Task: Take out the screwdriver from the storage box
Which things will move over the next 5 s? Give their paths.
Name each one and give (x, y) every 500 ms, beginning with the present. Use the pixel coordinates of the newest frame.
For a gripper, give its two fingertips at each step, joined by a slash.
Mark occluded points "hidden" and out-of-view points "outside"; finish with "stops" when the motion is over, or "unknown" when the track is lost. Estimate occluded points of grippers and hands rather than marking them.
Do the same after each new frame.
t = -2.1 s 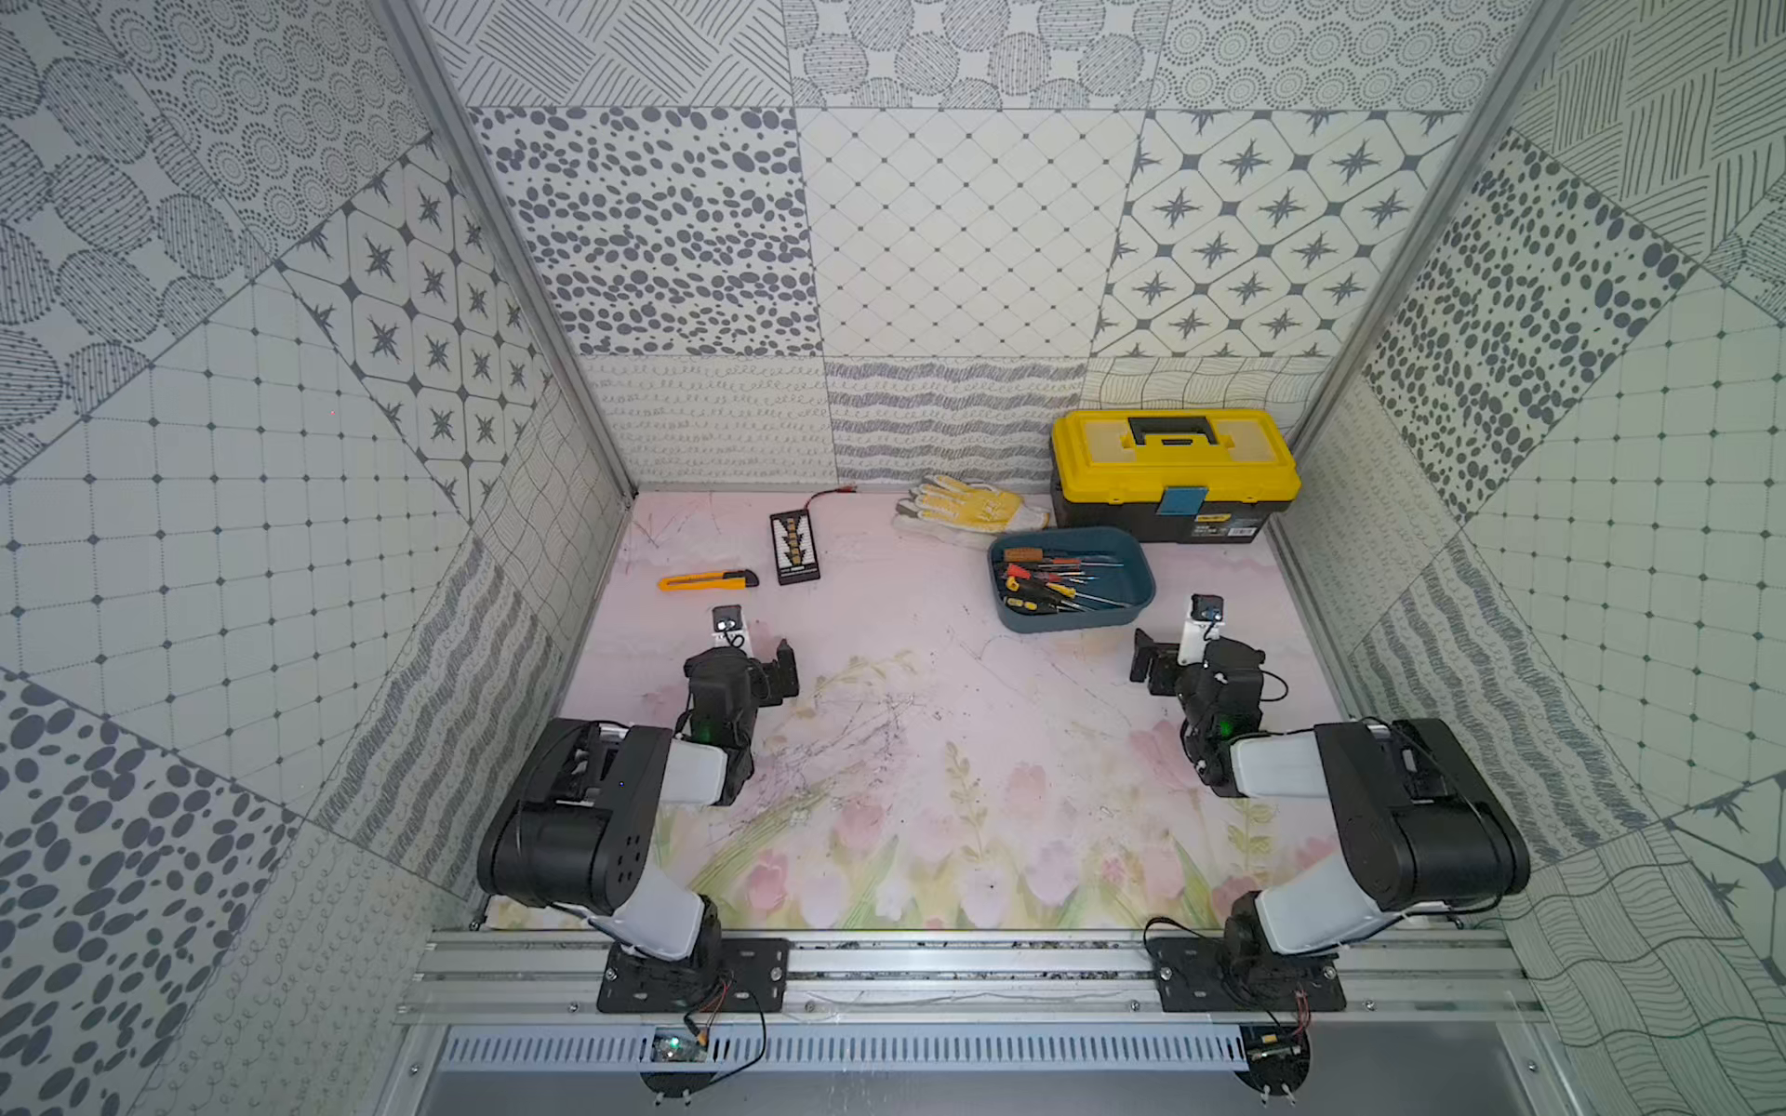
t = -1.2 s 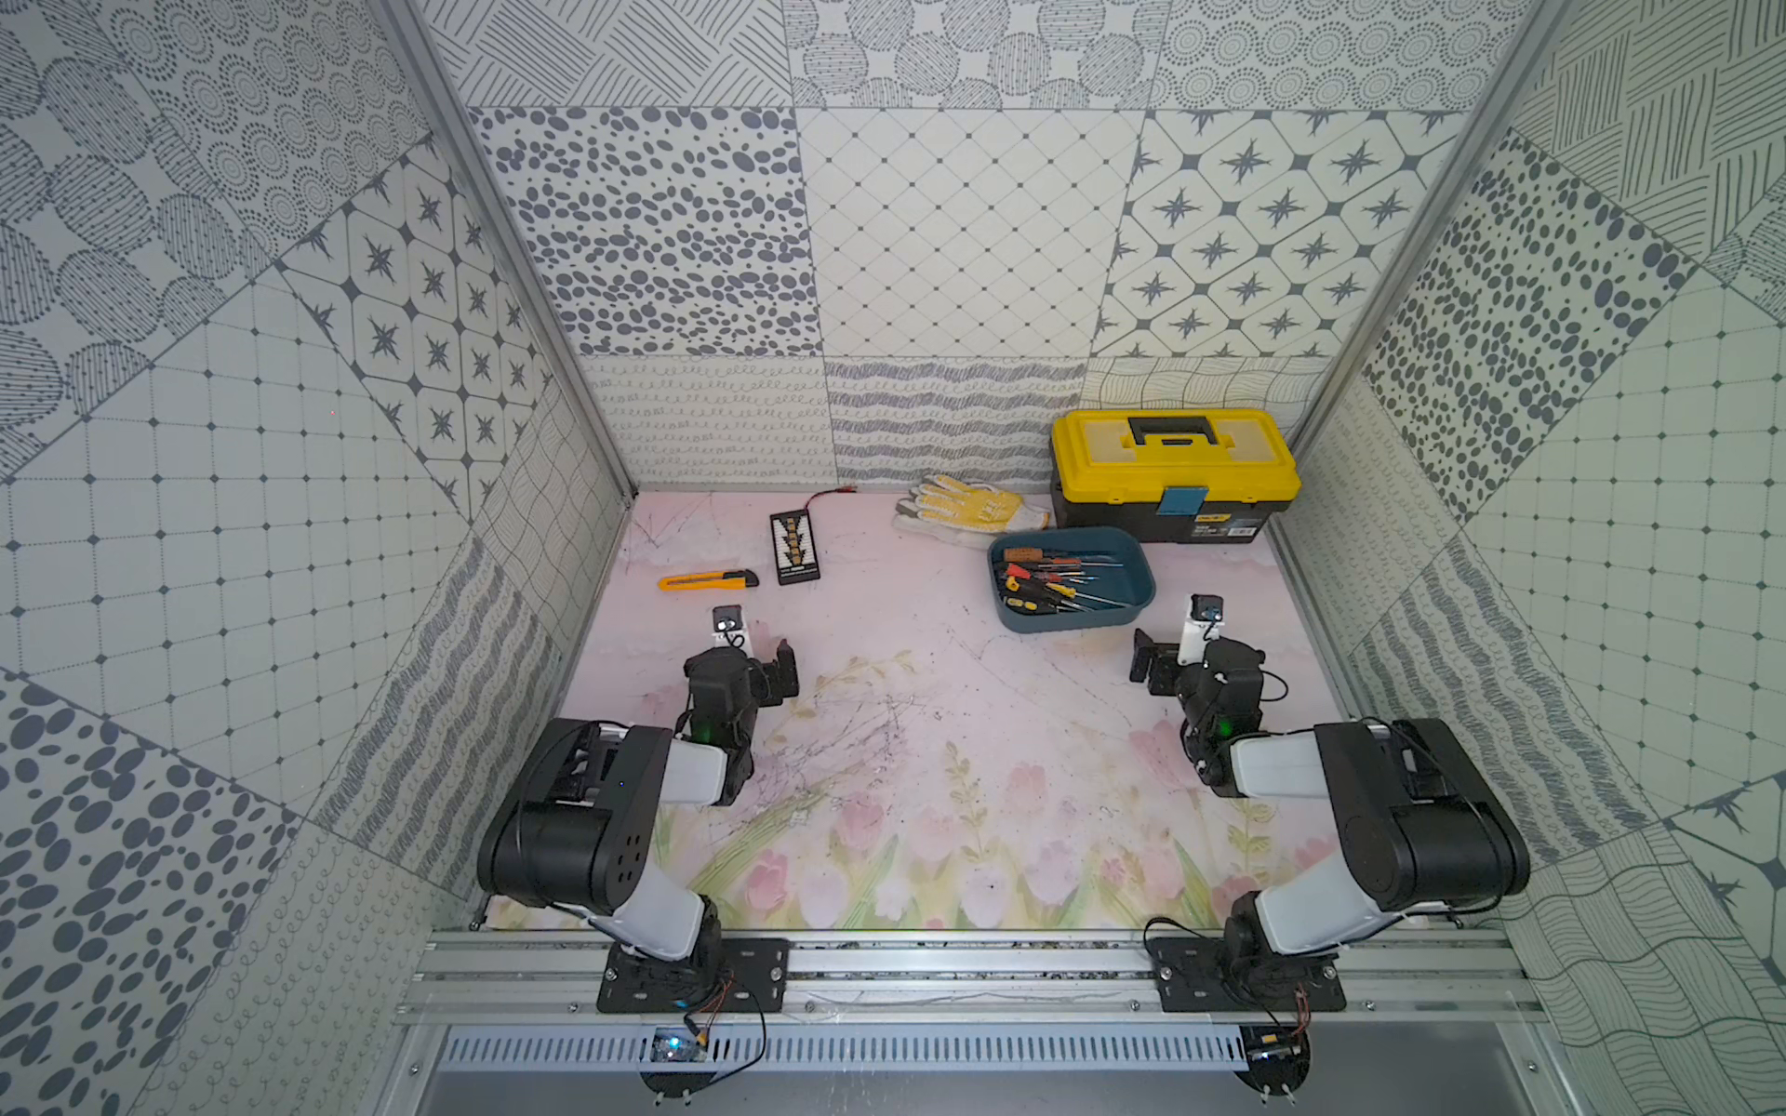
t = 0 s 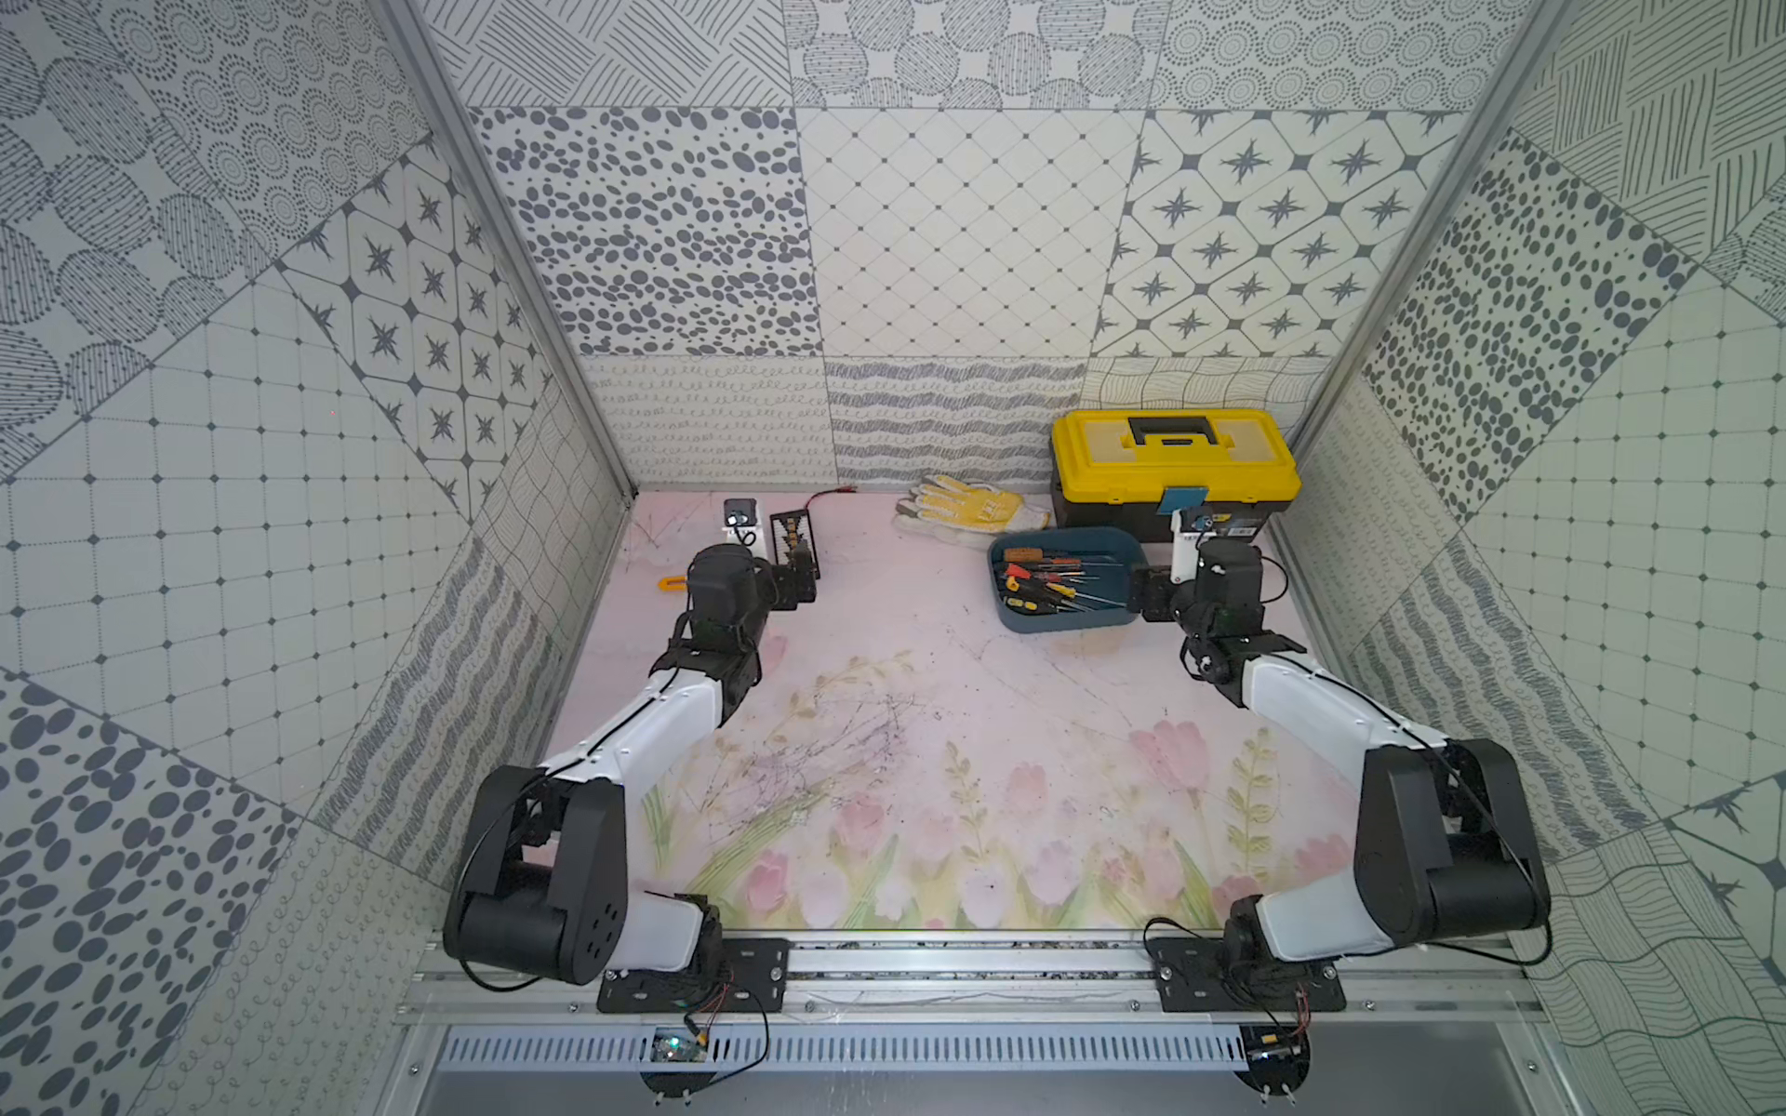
teal storage box: (1072, 578) (1069, 578) (1069, 578) (1069, 578) (1068, 578) (1060, 584) (1033, 603) (986, 630) (943, 657) (931, 669) (929, 675)
black and yellow screwdriver: (1055, 597) (1055, 597) (1055, 597) (1055, 597) (1054, 598) (1047, 605) (1023, 626) (983, 657) (947, 688) (937, 699) (935, 705)
red and black screwdriver: (1044, 580) (1044, 580) (1044, 580) (1044, 580) (1043, 581) (1035, 588) (1007, 610) (963, 642) (926, 671) (917, 688) (913, 694)
clear-handled screwdriver: (1063, 589) (1063, 589) (1063, 589) (1063, 589) (1062, 589) (1055, 596) (1027, 617) (982, 645) (944, 675) (933, 688) (930, 694)
robot's left gripper: (733, 545)/(801, 545) (861, 533)/(922, 558) (901, 569)/(959, 594) (906, 582)/(965, 601) (903, 595)/(962, 613) (898, 599)/(958, 616) (890, 598)/(951, 615) (865, 586)/(926, 604) (867, 592)/(925, 618) (874, 634)/(920, 661) (879, 658)/(899, 668)
robot's right gripper: (1130, 568)/(1189, 567) (1133, 575)/(1181, 581) (1147, 580)/(1181, 589) (1142, 582)/(1161, 588) (1139, 591)/(1144, 593) (1138, 592)/(1143, 594) (1106, 604)/(1111, 605) (1047, 614)/(1052, 613) (1010, 620)/(1014, 619) (983, 623)/(987, 621) (983, 626)/(986, 624)

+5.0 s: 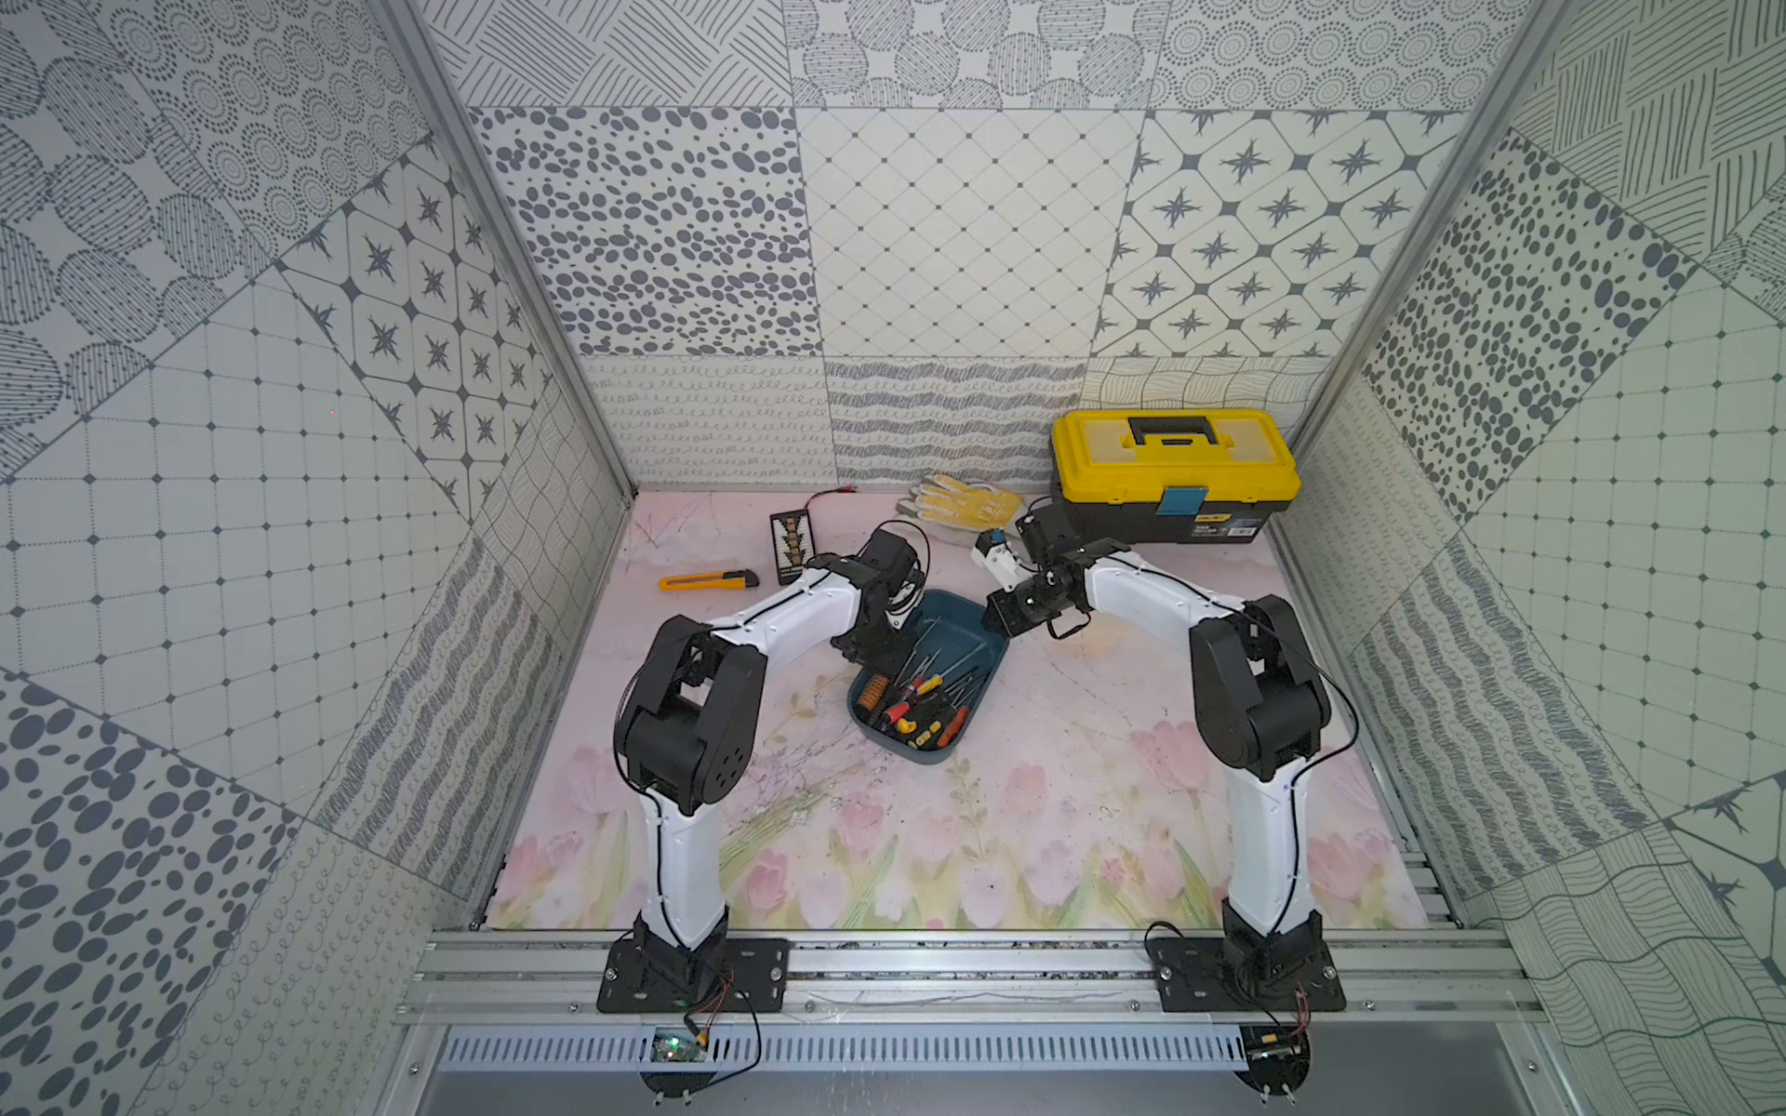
black and yellow screwdriver: (935, 706) (935, 706) (936, 704) (935, 694) (932, 679) (933, 670) stops
robot's right gripper: (982, 626)/(986, 624) (970, 624)/(987, 618) (975, 600)/(997, 594) (975, 573)/(1001, 567) (947, 608)/(974, 603) (935, 642)/(966, 641) (919, 668)/(950, 670) (926, 681)/(952, 683) (919, 679)/(942, 681) stops

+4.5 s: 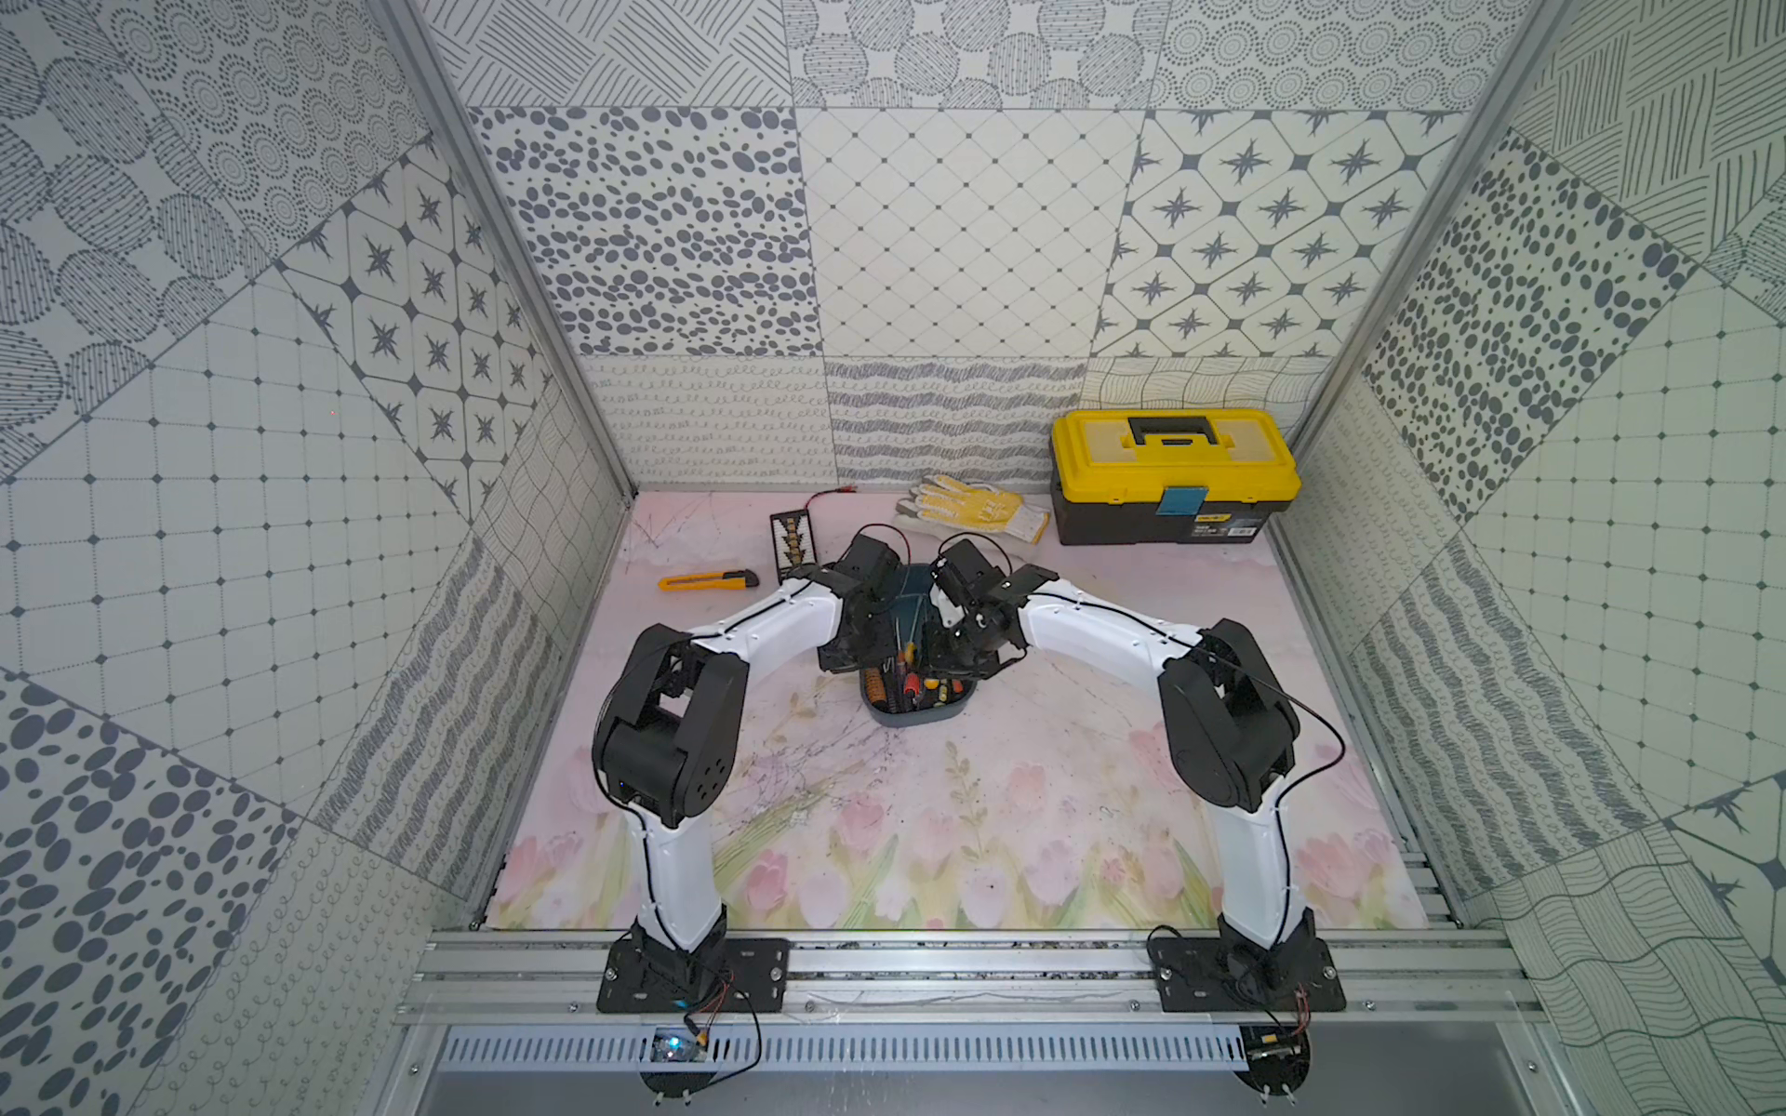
black and yellow screwdriver: (935, 664) (937, 657) (939, 649) (957, 627) (1011, 612) (1059, 642) (1066, 661) stops
robot's left gripper: (861, 660)/(871, 658) (861, 660)/(871, 658) (861, 660)/(870, 658) (861, 660)/(871, 658) (859, 660)/(868, 658) (851, 657)/(860, 656) (850, 658)/(860, 657) (849, 652)/(859, 651) (836, 658)/(860, 656) (830, 644)/(851, 642) (825, 633)/(840, 632)
robot's right gripper: (921, 675)/(939, 676) (922, 675)/(937, 675) (920, 673)/(935, 674) (930, 639)/(945, 639) (1018, 613)/(1033, 614) (1061, 679)/(1077, 678) (1062, 696)/(1078, 694) (1060, 697)/(1076, 696) stops

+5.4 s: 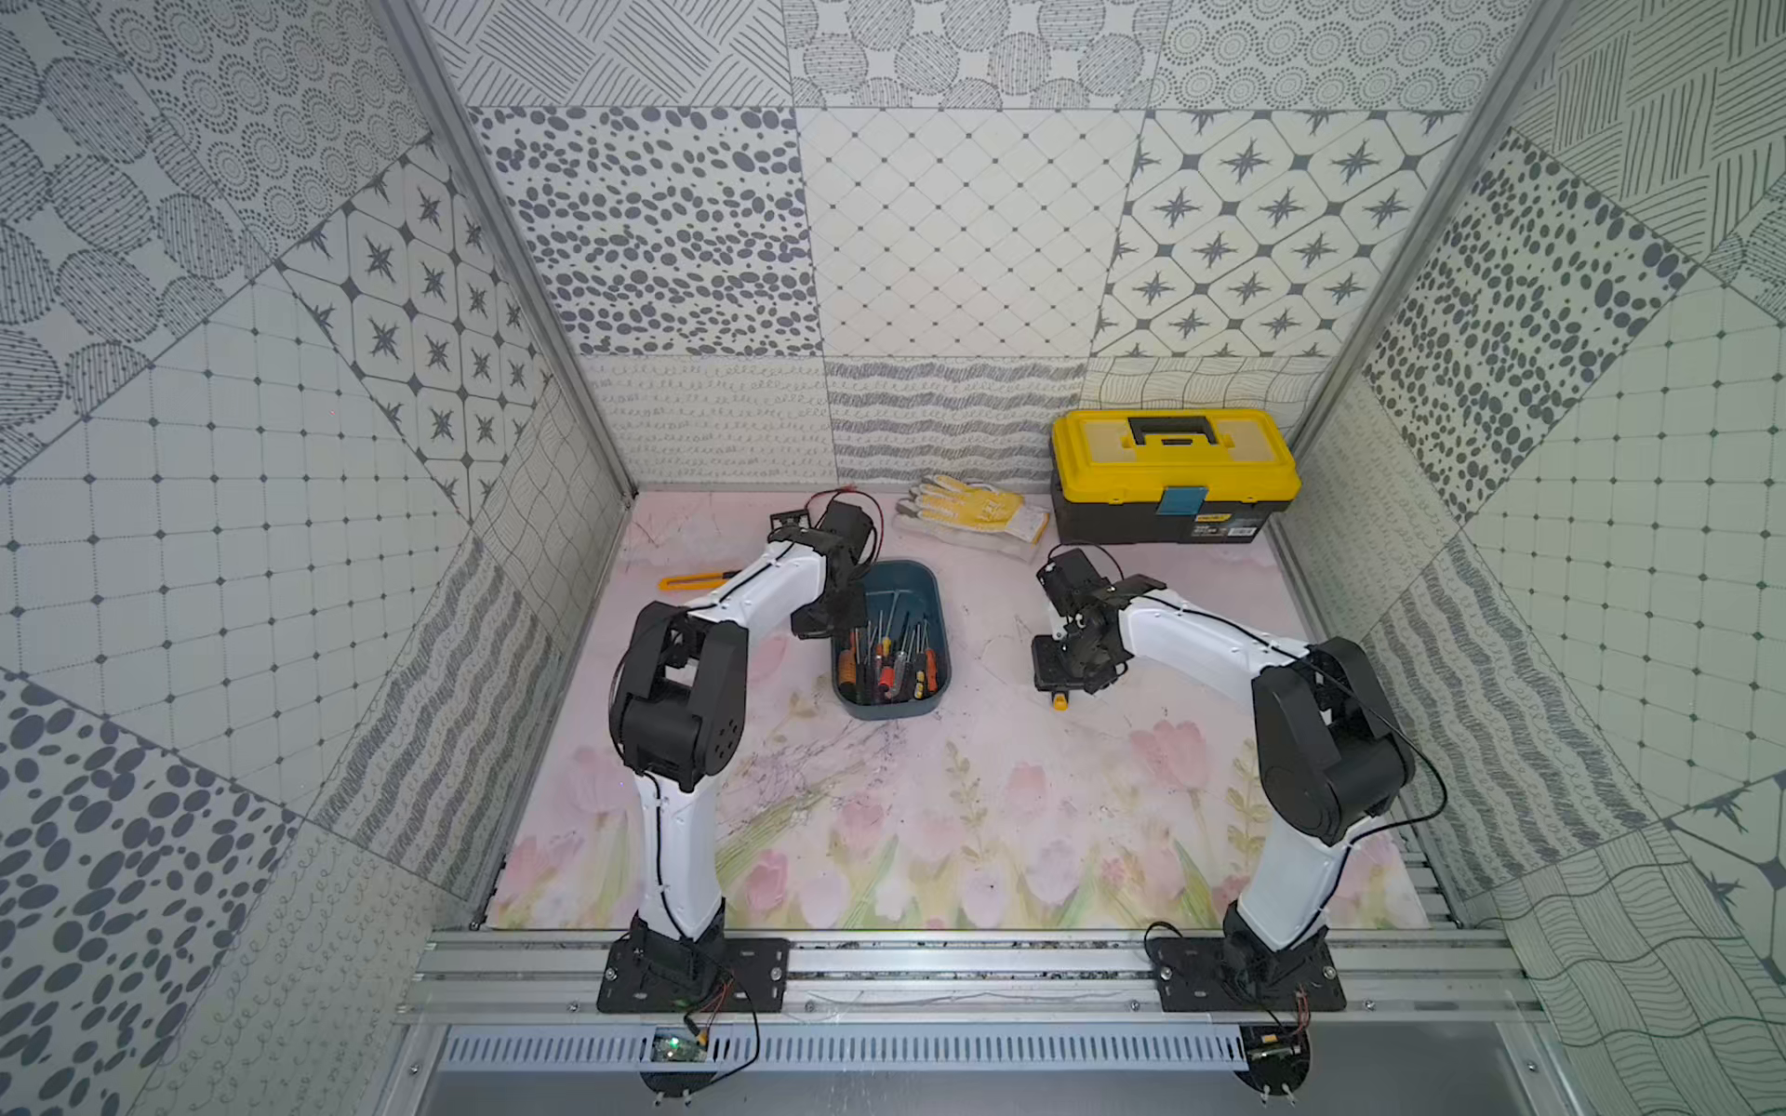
red and black screwdriver: (887, 661) (887, 661) (891, 662) (895, 664) (896, 664) (896, 664) (900, 664) (914, 652) (957, 644) (1011, 641) (1035, 645)
robot's right gripper: (1036, 683)/(1066, 682) (946, 609)/(971, 606) (897, 673)/(923, 670) (879, 678)/(905, 677) (876, 682)/(895, 682) (881, 686)/(895, 685) (885, 686)/(895, 686) (897, 673)/(908, 672) (949, 632)/(960, 630) (1037, 633)/(1049, 632) (1034, 674)/(1046, 673)

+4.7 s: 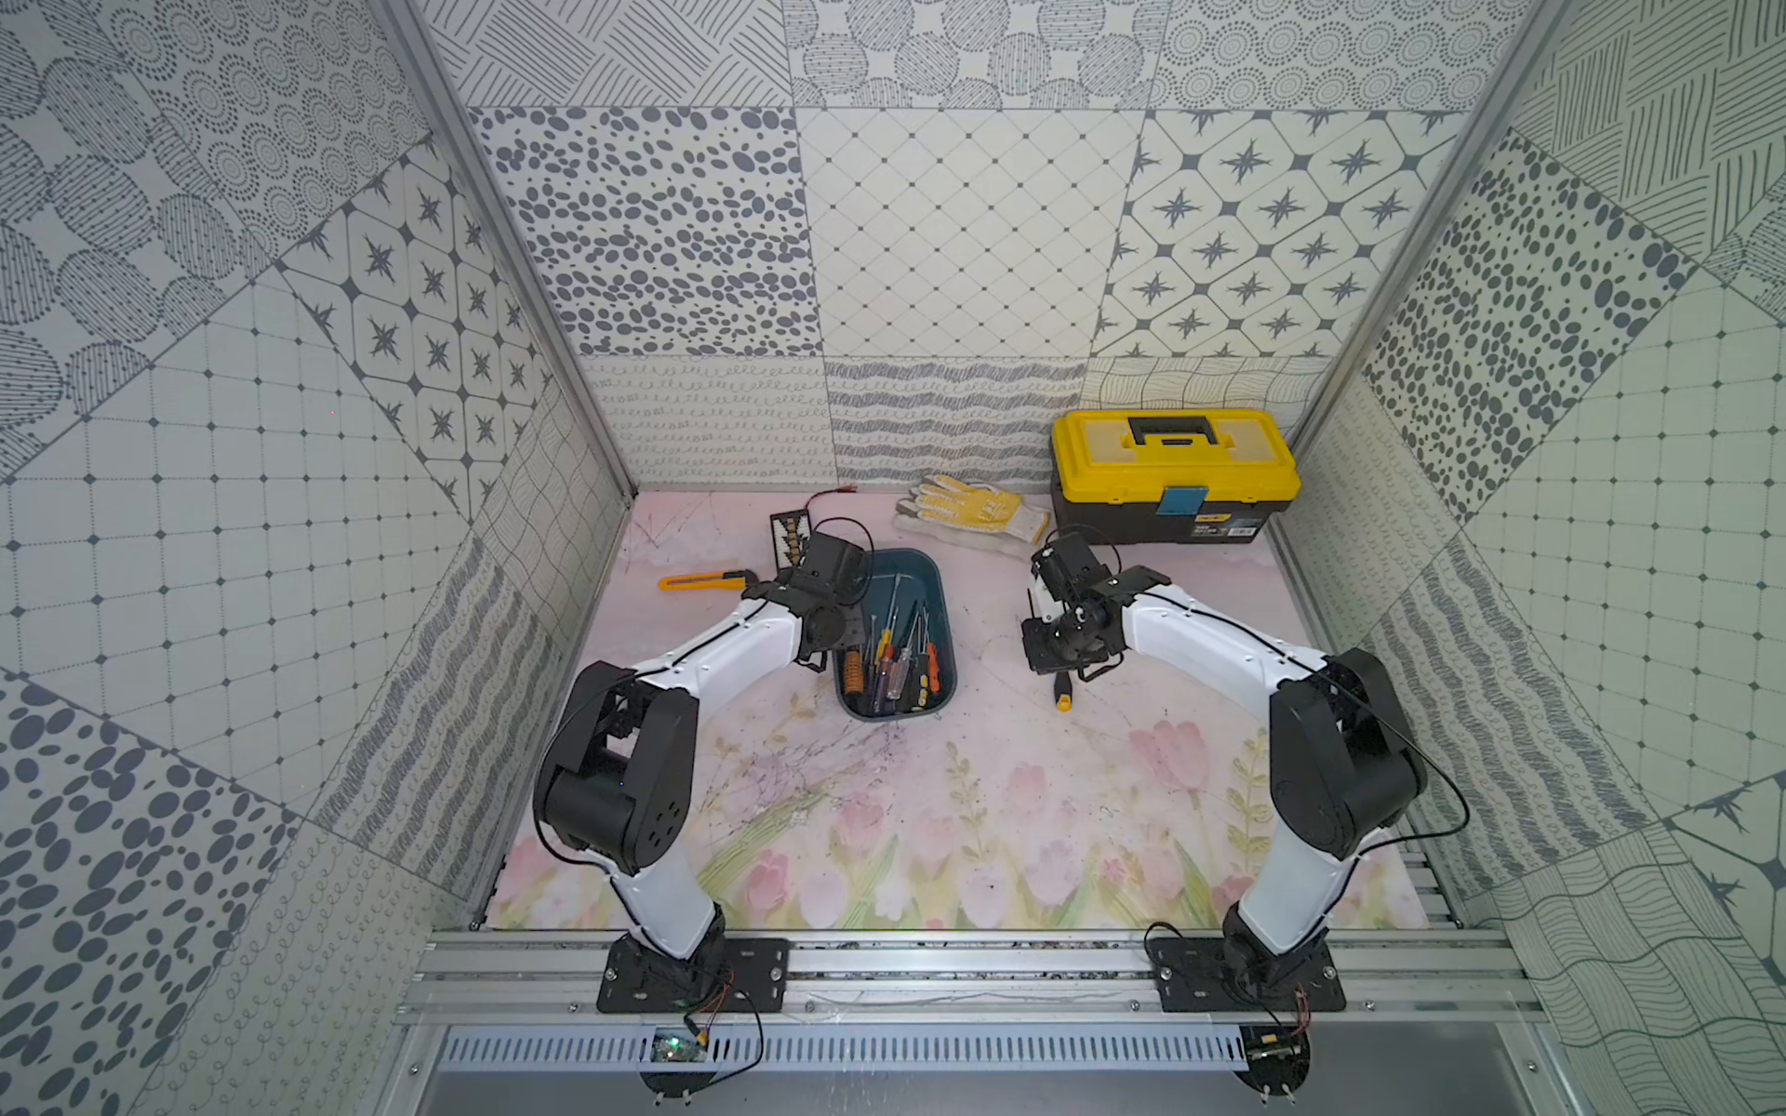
robot's right gripper: (1035, 659)/(1046, 657) (1034, 682)/(1045, 680) (1031, 689)/(1043, 688) (1027, 691)/(1047, 690) (1026, 691)/(1049, 690) (1024, 669)/(1052, 668) (996, 631)/(1024, 629) (911, 625)/(937, 622) (893, 650)/(914, 650) (889, 673)/(909, 674) (889, 677)/(905, 677)

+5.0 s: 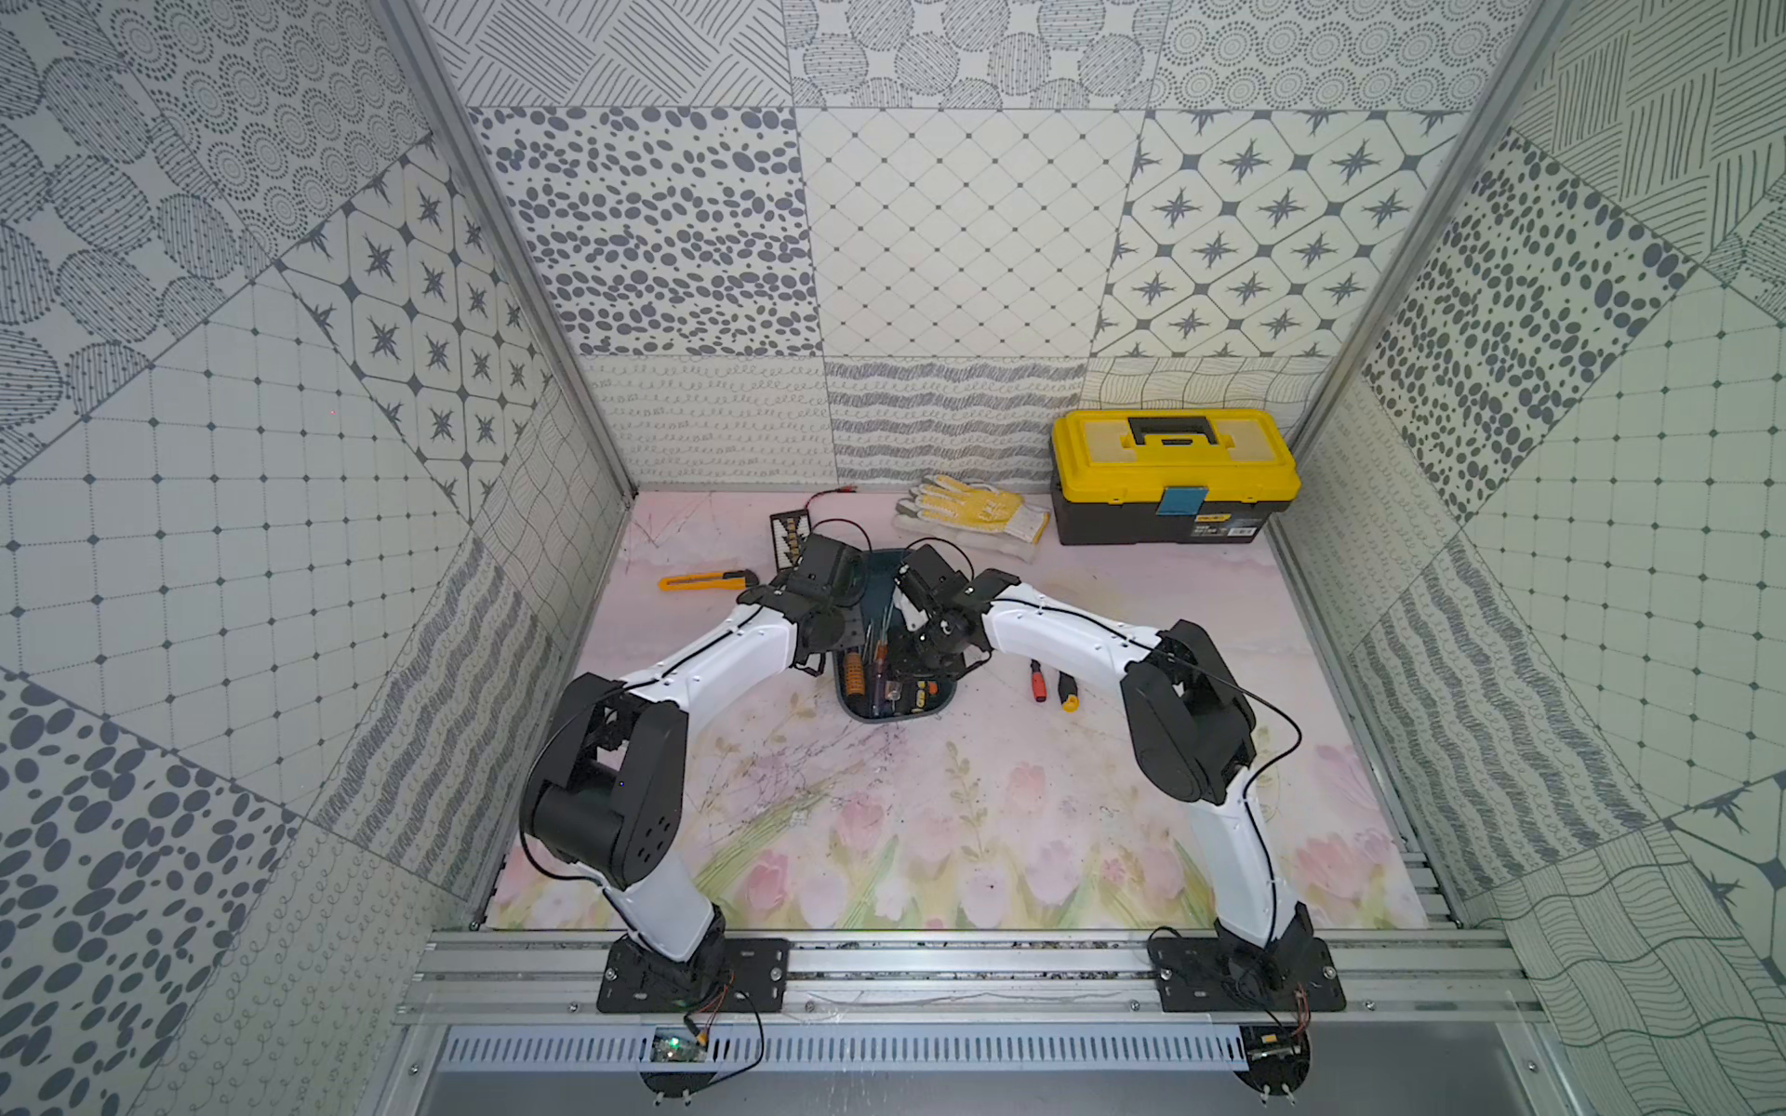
clear-handled screwdriver: (896, 664) (896, 664) (898, 662) (925, 641) (964, 609) (1026, 617) (1077, 645) (1077, 660) stops
robot's right gripper: (889, 677)/(905, 677) (891, 677)/(901, 677) (892, 676)/(901, 676) (901, 662)/(911, 662) (926, 633)/(936, 632) (1052, 636)/(1062, 636) (1089, 668)/(1099, 667) (1079, 679)/(1089, 678) stops

